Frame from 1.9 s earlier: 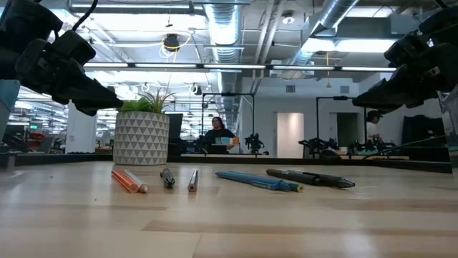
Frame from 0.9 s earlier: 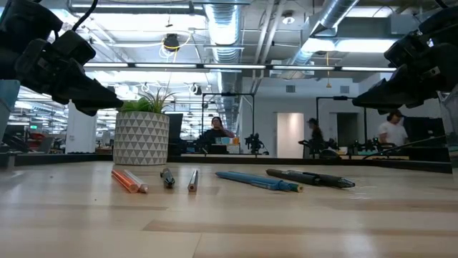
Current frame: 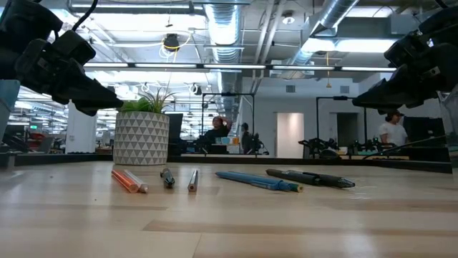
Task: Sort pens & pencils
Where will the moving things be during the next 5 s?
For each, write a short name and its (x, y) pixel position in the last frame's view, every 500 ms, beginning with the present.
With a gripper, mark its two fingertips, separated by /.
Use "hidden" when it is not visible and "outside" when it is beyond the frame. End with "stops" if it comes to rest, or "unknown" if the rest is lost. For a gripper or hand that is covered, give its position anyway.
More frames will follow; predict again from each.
robot's left gripper: (120, 107)/(114, 102) (120, 107)/(114, 102) (122, 105)/(115, 104) (122, 105)/(116, 104) (122, 105)/(116, 104) (123, 104)/(118, 97) (122, 104)/(119, 96) (120, 103)/(116, 92) (120, 86)/(113, 74) (125, 83)/(120, 73) (131, 68)/(127, 57)
robot's right gripper: (358, 101)/(353, 105) (358, 101)/(353, 105) (358, 100)/(353, 104) (358, 100)/(352, 103) (358, 100)/(352, 103) (358, 101)/(353, 104) (354, 93)/(349, 96) (343, 77)/(341, 79) (340, 81)/(339, 83) (335, 76)/(336, 79) (335, 62)/(335, 66)

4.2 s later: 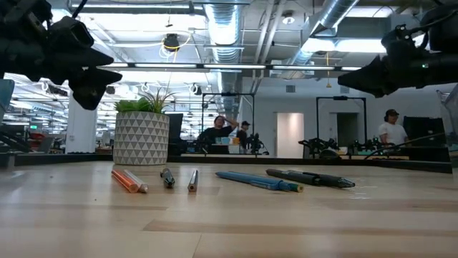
robot's left gripper: (121, 80)/(113, 68) (127, 79)/(123, 69) (131, 63)/(128, 52) (133, 46)/(129, 34) (134, 43)/(132, 32) (143, 45)/(144, 36) (153, 66)/(152, 58) (163, 83)/(164, 75) (166, 97)/(165, 89) (165, 91)/(162, 83) (167, 88)/(165, 79)
robot's right gripper: (338, 79)/(338, 82) (335, 74)/(336, 78) (336, 52)/(336, 57) (340, 27)/(339, 33) (325, 28)/(324, 35) (299, 41)/(300, 48) (282, 74)/(284, 79) (284, 99)/(289, 103) (269, 120)/(274, 123) (275, 127)/(281, 129) (277, 123)/(283, 127)

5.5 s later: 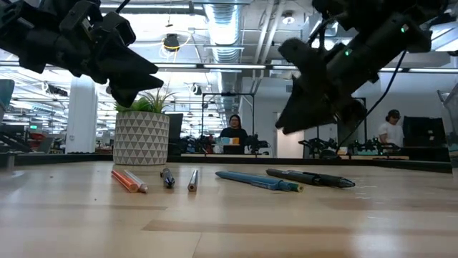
black click pen: (322, 178) (322, 178) (322, 178) (322, 178) (320, 178) (319, 177) (320, 175) (323, 173) (328, 173) (334, 172) (335, 172)
robot's right gripper: (278, 128)/(285, 134) (286, 158)/(294, 162) (293, 164)/(302, 168) (296, 169)/(304, 173) (292, 167)/(300, 171) (299, 171)/(307, 173) (300, 172)/(309, 173) (304, 170)/(313, 171) (310, 170)/(319, 169) stops

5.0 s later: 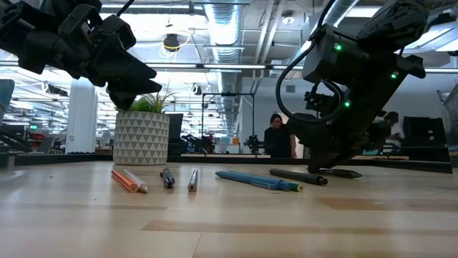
black click pen: (335, 172) (338, 172) (338, 172) (338, 172) (333, 168) (322, 159) (297, 131) (279, 87) hidden hidden hidden
robot's left gripper: (161, 87)/(156, 77) (161, 87)/(156, 77) (161, 87)/(156, 77) (161, 87)/(156, 77) (161, 87)/(156, 77) (161, 88)/(156, 77) (159, 92)/(154, 83) stops
robot's right gripper: (310, 170)/(319, 169) (312, 169)/(317, 169) (312, 169)/(317, 169) (312, 169)/(317, 169) (311, 169)/(317, 169) (299, 159)/(304, 158) (270, 126)/(274, 126) (256, 87)/(261, 87) (235, 31)/(238, 33) outside outside

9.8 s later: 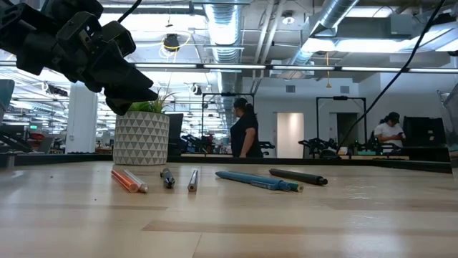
robot's right gripper: outside outside outside outside outside outside outside outside outside (355, 22)/(358, 27) (294, 61)/(304, 65)

